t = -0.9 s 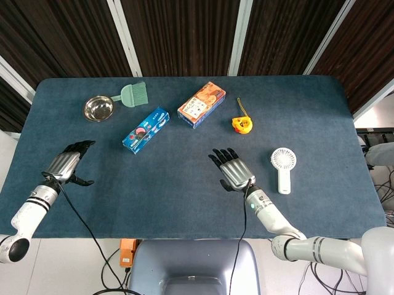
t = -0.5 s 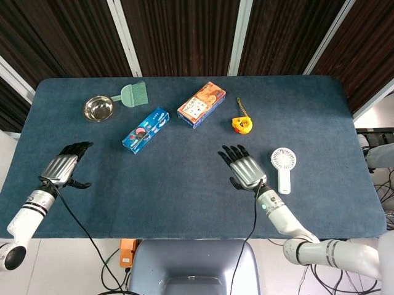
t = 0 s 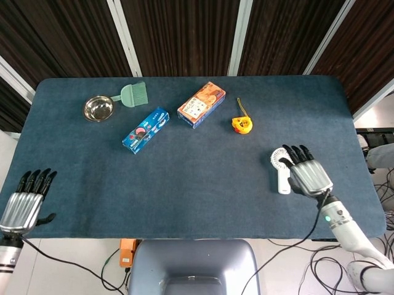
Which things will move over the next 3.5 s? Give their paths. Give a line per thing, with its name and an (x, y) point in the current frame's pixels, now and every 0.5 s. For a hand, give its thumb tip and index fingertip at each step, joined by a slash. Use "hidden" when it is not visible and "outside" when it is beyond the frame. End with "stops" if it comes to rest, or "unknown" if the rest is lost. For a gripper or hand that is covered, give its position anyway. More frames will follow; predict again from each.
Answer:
left robot hand: (55, 214)/(56, 172) (62, 224)/(65, 184) (61, 224)/(63, 183) (60, 224)/(63, 183) (60, 224)/(63, 183) (58, 220)/(59, 179) (49, 215)/(42, 172) (42, 230)/(30, 189)
right robot hand: (289, 178)/(280, 160) (302, 177)/(294, 165) (297, 184)/(288, 173) (295, 183)/(287, 172) (294, 183)/(286, 172) (294, 182)/(284, 166) (299, 180)/(290, 152) (315, 205)/(308, 177)

